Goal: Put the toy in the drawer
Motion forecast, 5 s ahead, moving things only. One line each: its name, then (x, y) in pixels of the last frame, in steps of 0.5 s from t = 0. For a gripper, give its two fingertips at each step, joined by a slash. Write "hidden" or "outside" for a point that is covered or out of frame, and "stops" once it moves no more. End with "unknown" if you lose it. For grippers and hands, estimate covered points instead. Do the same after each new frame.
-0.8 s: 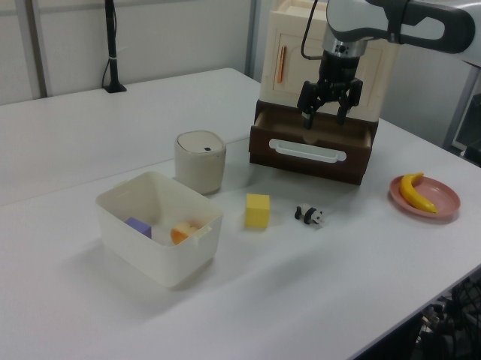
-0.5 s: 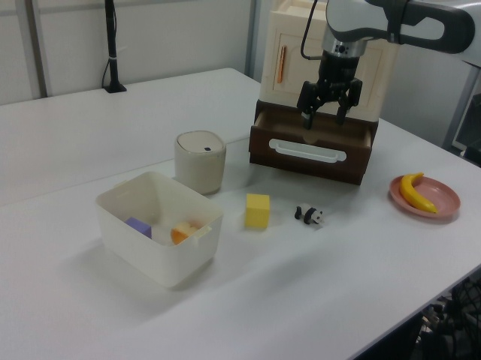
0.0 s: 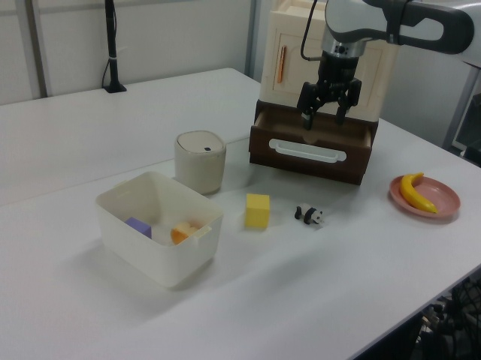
black and white panda toy: (309, 214) (309, 214) (309, 214) (309, 214) (309, 214) (309, 211) (276, 180) (287, 131) (316, 127) (336, 138) (335, 146)
gripper: (337, 123)/(308, 128) (332, 137)/(302, 142) (324, 179)/(298, 189) (322, 197)/(297, 209) (321, 203)/(300, 215) (313, 209)/(304, 215) (277, 178)/(266, 183) (281, 119)/(269, 121) (335, 115)/(323, 117) (343, 143)/(328, 145) (351, 127)/(321, 129)

